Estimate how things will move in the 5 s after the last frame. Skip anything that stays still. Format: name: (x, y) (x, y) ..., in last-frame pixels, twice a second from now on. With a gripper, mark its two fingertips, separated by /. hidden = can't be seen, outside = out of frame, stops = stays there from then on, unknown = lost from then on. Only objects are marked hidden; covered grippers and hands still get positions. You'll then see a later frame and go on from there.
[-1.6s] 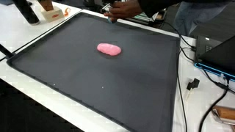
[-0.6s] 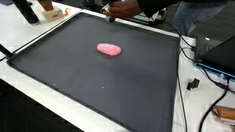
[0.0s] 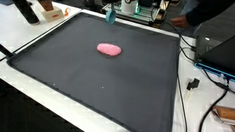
teal measuring spoon: (111, 14) (111, 14) (111, 14) (111, 14) (111, 14) (106, 12) (99, 11) (95, 19) (91, 30) (89, 36) (86, 38)
gripper: (107, 1)/(115, 3) (107, 1)/(115, 3) (107, 1)/(115, 3) (107, 1)/(115, 3) (107, 1)/(115, 3) outside outside (84, 11)/(89, 5) (81, 24)/(85, 20) (80, 30)/(84, 26) (77, 31)/(81, 27)

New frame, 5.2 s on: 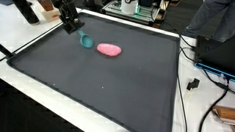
teal measuring spoon: (85, 39) (89, 36) (94, 32) (98, 29) (101, 28) (103, 28) (103, 28) (104, 27) (107, 26) (108, 24) (107, 26)
gripper: (76, 31)/(80, 28) (79, 29)/(84, 26) (84, 23)/(90, 21) (89, 18)/(96, 17) (93, 16)/(102, 17) (98, 16)/(107, 18) (98, 16)/(107, 18) (99, 15)/(109, 19) (108, 13)/(117, 19) (111, 12)/(119, 21) (112, 17)/(118, 26)

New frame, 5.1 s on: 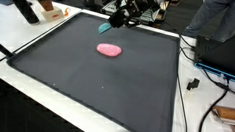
teal measuring spoon: (107, 27) (103, 29) (103, 30) (102, 31) (102, 32) (99, 34) (97, 33) (99, 33) (102, 31) (105, 27) (107, 24)
gripper: (112, 18)/(118, 27) (110, 21)/(114, 31) (110, 22)/(113, 32) (110, 24)/(113, 34) (108, 26)/(112, 36) (105, 27)/(110, 37) (102, 25)/(108, 35) (101, 24)/(109, 32) (102, 21)/(111, 28) (103, 15)/(113, 20) (103, 11)/(114, 15)

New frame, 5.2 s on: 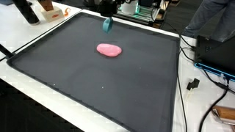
teal measuring spoon: (108, 23) (110, 23) (111, 23) (108, 27) (106, 32) (107, 35) (108, 38) (109, 41) (108, 43) stops
gripper: (104, 10)/(114, 14) (104, 9)/(115, 12) (106, 10)/(116, 12) (99, 15)/(109, 14) (97, 23)/(105, 20) (97, 28)/(105, 23) (98, 32)/(105, 27) (98, 37)/(104, 32) (97, 39)/(102, 34) (95, 41)/(100, 36) (95, 41)/(99, 36)

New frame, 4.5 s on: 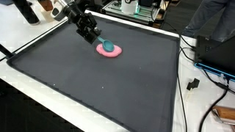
teal measuring spoon: (106, 44) (106, 45) (106, 45) (106, 45) (106, 45) (106, 45) (106, 44) (103, 40) (100, 34) (99, 29) (100, 25)
gripper: (95, 41)/(100, 36) (95, 41)/(99, 36) (95, 42)/(99, 38) (95, 42)/(98, 38) (95, 42)/(98, 38) (95, 41)/(99, 37) (95, 40)/(101, 36) (93, 35)/(100, 31) (90, 24)/(98, 21) (90, 16)/(100, 15) (94, 12)/(104, 14)

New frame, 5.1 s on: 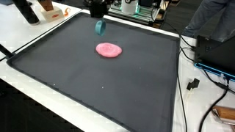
teal measuring spoon: (101, 25) (101, 25) (102, 24) (104, 20) (104, 19) (104, 21) (103, 22) (101, 25) (100, 27) (99, 29) (98, 31)
gripper: (95, 12)/(105, 15) (97, 12)/(107, 15) (97, 12)/(107, 14) (103, 5)/(113, 10) (107, 6)/(116, 15) (108, 11)/(115, 21) (107, 15)/(113, 25) (106, 20)/(110, 29) (103, 23)/(108, 32) (102, 24)/(106, 33) (101, 26)/(105, 35)

